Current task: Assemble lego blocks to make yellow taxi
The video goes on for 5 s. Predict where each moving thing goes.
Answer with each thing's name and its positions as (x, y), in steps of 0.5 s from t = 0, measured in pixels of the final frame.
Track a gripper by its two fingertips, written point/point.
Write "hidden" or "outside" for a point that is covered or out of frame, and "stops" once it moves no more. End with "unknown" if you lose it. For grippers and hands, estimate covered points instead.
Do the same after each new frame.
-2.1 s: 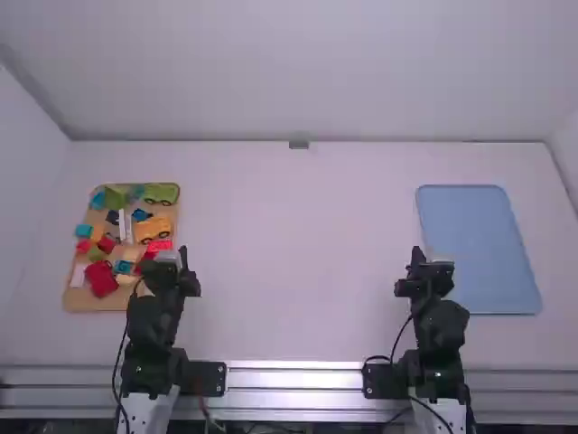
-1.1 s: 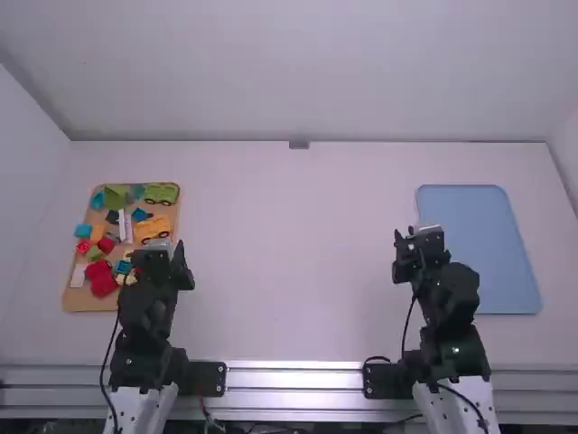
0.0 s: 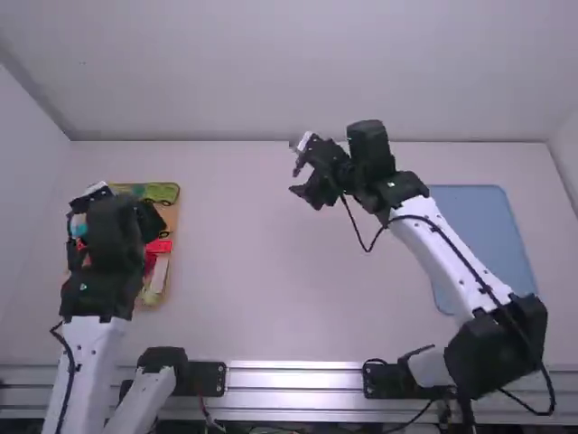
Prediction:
robot's left gripper: (104, 227)/(141, 205) (85, 235)/(117, 204) (109, 227)/(143, 207) (123, 222)/(152, 227) (127, 212)/(146, 233) (135, 223)/(148, 244) (137, 220)/(149, 241) (138, 219)/(148, 240) (140, 225)/(148, 242) (140, 225)/(148, 242) (141, 219)/(150, 232)
robot's right gripper: (289, 188)/(305, 156) (262, 197)/(270, 157) (261, 197)/(268, 157) (263, 195)/(271, 156) (277, 182)/(289, 144) (280, 174)/(296, 138) (280, 174)/(295, 138) (278, 176)/(293, 139) stops

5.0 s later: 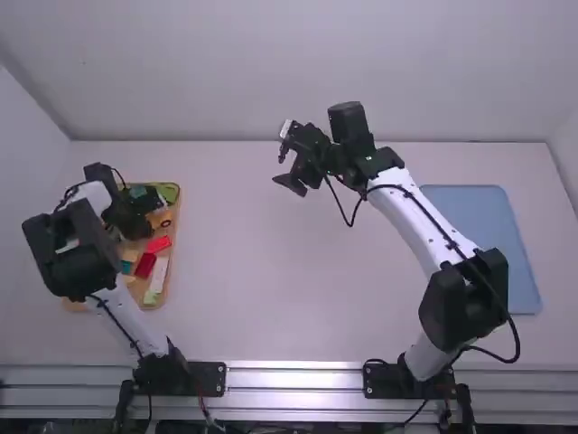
yellow wheeled lego car base: (154, 219) (188, 184) (273, 217) (285, 242) (295, 262) stops
robot's left gripper: (141, 219)/(150, 232) (177, 189)/(189, 202) (259, 210)/(263, 227) (283, 242)/(282, 259) (280, 256)/(284, 273) (274, 256)/(274, 288) (251, 210)/(257, 243) (145, 160)/(184, 166) (87, 211)/(117, 181) (94, 239)/(121, 206) (110, 258)/(138, 230)
robot's right gripper: (275, 178)/(290, 141) (281, 172)/(297, 136) (308, 157)/(330, 126) (322, 149)/(345, 116) (320, 148)/(343, 116) (318, 148)/(341, 115) (319, 144)/(342, 110) (287, 181)/(294, 140) (234, 204)/(237, 158) (232, 201)/(238, 156) (234, 200)/(240, 154)

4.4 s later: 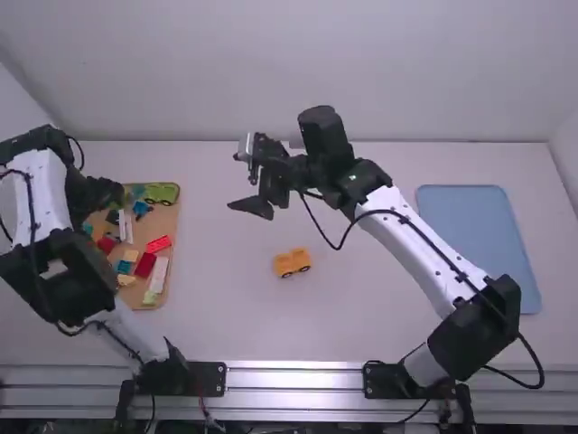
robot's left gripper: (91, 238)/(119, 207) (106, 259)/(136, 230) (125, 266)/(145, 243) (128, 262)/(141, 246) (127, 261)/(140, 244) (130, 263)/(139, 249) (132, 265)/(136, 258) (158, 250)/(162, 241) (234, 249)/(237, 240) (249, 262)/(250, 253) (241, 280)/(245, 248)
robot's right gripper: (231, 203)/(236, 157) (234, 200)/(240, 155) (234, 200)/(240, 154) (235, 199)/(242, 154) (237, 197)/(245, 153) (237, 197)/(245, 152) (237, 197)/(245, 153) (250, 188)/(261, 146) (254, 187)/(267, 147) (262, 183)/(275, 143) (264, 182)/(277, 142)

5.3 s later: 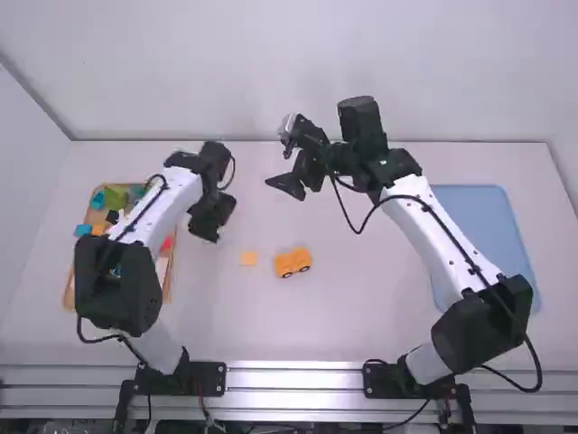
small yellow lego block: (248, 259) (248, 259) (248, 259) (248, 259) (249, 258) (249, 258) (249, 258) (253, 248) (260, 243) (276, 255) (277, 258)
robot's left gripper: (211, 238)/(223, 218) (184, 178)/(222, 183) (232, 214)/(239, 245) (246, 239)/(250, 272) (248, 248)/(250, 265) (248, 249)/(250, 265) (247, 253)/(248, 266) (249, 255)/(250, 264) (261, 237)/(262, 248) (273, 251)/(276, 262) (272, 258)/(275, 268)
robot's right gripper: (268, 180)/(283, 142) (276, 188)/(290, 150) (279, 196)/(292, 158) (280, 199)/(293, 162) (274, 206)/(285, 167) (279, 206)/(290, 167) (288, 203)/(300, 166) (301, 221)/(307, 183) (313, 245)/(313, 210) (303, 270)/(295, 237) (301, 276)/(293, 246)

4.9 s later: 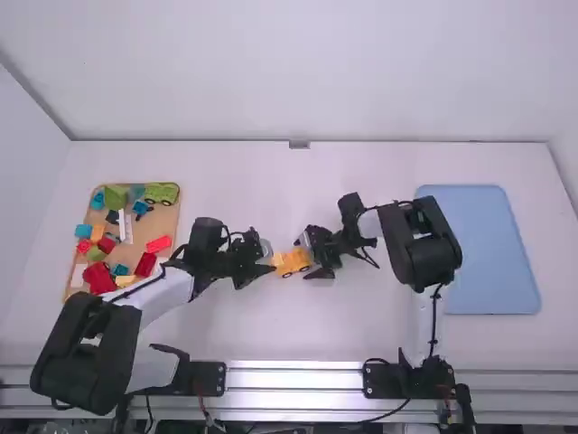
yellow wheeled lego car base: (293, 263) (292, 258) (291, 253) stops
small yellow lego block: (276, 259) (278, 254) (279, 249) stops
robot's left gripper: (272, 258)/(275, 268) (272, 257)/(275, 267) (276, 247)/(279, 257) stops
robot's right gripper: (303, 277)/(294, 245) (294, 271)/(289, 252) (292, 262)/(290, 243) stops

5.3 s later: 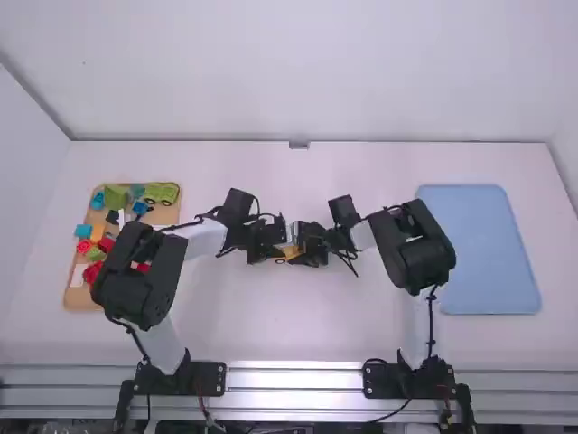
robot's left gripper: (282, 244)/(283, 254) (280, 243)/(281, 252) (278, 244)/(280, 253) (277, 241)/(279, 256) (277, 243)/(279, 252) (276, 239)/(279, 255) (272, 245)/(272, 245) (274, 249)/(274, 249) (284, 243)/(284, 243) (285, 248)/(285, 248) (256, 190)/(272, 219)

